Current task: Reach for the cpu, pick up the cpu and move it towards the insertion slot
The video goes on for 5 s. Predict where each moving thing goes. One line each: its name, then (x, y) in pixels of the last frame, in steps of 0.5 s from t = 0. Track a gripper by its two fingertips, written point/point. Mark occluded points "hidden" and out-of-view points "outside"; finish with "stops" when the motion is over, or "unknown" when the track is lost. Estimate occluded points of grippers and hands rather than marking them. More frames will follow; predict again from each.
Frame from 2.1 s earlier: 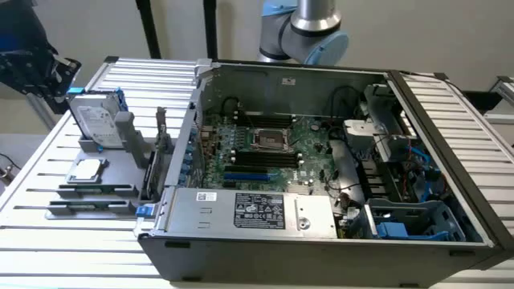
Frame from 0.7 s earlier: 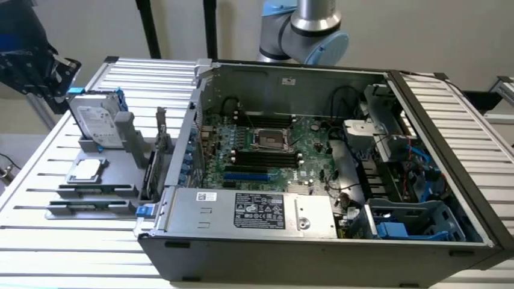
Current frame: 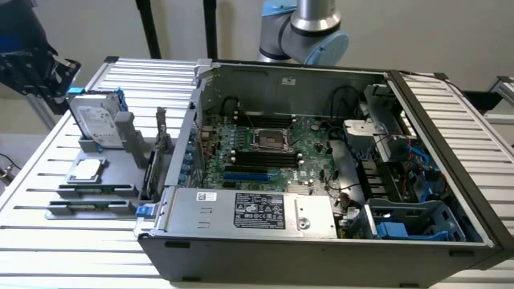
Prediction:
black two-finger gripper: (57, 113)/(62, 112) (53, 114)/(58, 113) (49, 115)/(56, 114) (45, 114)/(57, 114) (40, 114)/(61, 114) (33, 113)/(66, 114) (33, 116)/(69, 117) (34, 120)/(72, 121) (36, 124)/(74, 125) (38, 129)/(76, 130) (40, 133)/(78, 134)

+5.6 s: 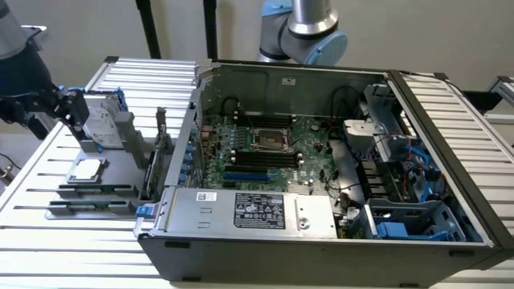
black two-finger gripper: (43, 139)/(80, 140) (45, 143)/(82, 144) (49, 147)/(84, 148) (53, 150)/(88, 152) (56, 154)/(90, 155) (58, 157)/(92, 158) (60, 160)/(94, 161) (63, 163)/(95, 164) (65, 165)/(97, 167) (66, 167)/(98, 168) (67, 168)/(99, 170)

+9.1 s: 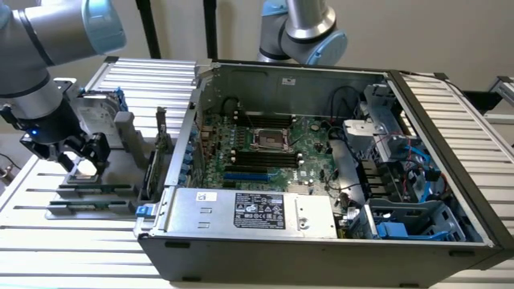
silver square CPU: (87, 169) (87, 169) (87, 169) (87, 169) (87, 169) (85, 166) (82, 161) (78, 154) (75, 146) (75, 137) (75, 128)
black two-finger gripper: (70, 171)/(100, 173) (72, 171)/(99, 173) (75, 172)/(98, 173) (76, 172)/(97, 173) (76, 172)/(97, 173) (74, 169)/(96, 170) (71, 164)/(93, 165) (67, 157)/(90, 158) (63, 149)/(88, 150) (63, 141)/(88, 142) (62, 132)/(89, 133)

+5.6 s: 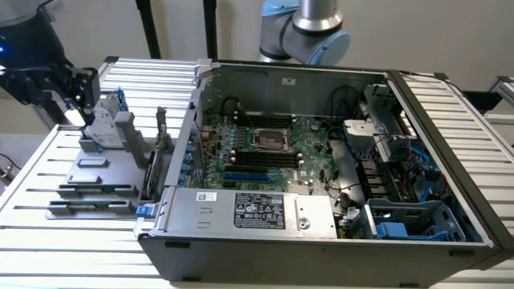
silver square CPU: (75, 118) (82, 108) (91, 100) (103, 93) (116, 91) (131, 90) (145, 90) (160, 91) (175, 91) (189, 92) (204, 92)
black two-finger gripper: (61, 122)/(89, 123) (67, 112)/(96, 114) (76, 104)/(106, 105) (88, 96)/(119, 98) (101, 93)/(133, 96) (116, 93)/(147, 95) (130, 93)/(161, 95) (145, 93)/(176, 95) (159, 94)/(191, 95) (174, 94)/(205, 96) (188, 94)/(220, 96)

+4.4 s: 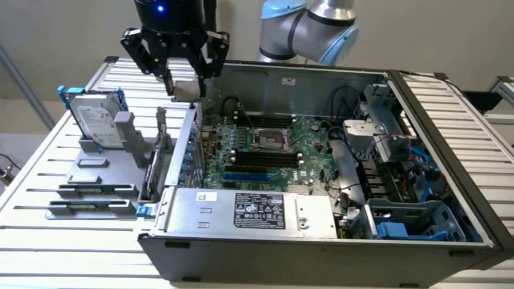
silver square CPU: (186, 92) (201, 92) (215, 92) (229, 91) (238, 88) (247, 85) (255, 83) (263, 81) (270, 79) (274, 77) (276, 77)
black two-finger gripper: (171, 94)/(202, 96) (185, 94)/(217, 96) (199, 95)/(231, 97) (214, 95)/(244, 96) (223, 92)/(253, 93) (232, 89)/(261, 90) (242, 87)/(270, 88) (250, 84)/(277, 86) (257, 82)/(283, 84) (261, 81)/(287, 83) (263, 80)/(289, 82)

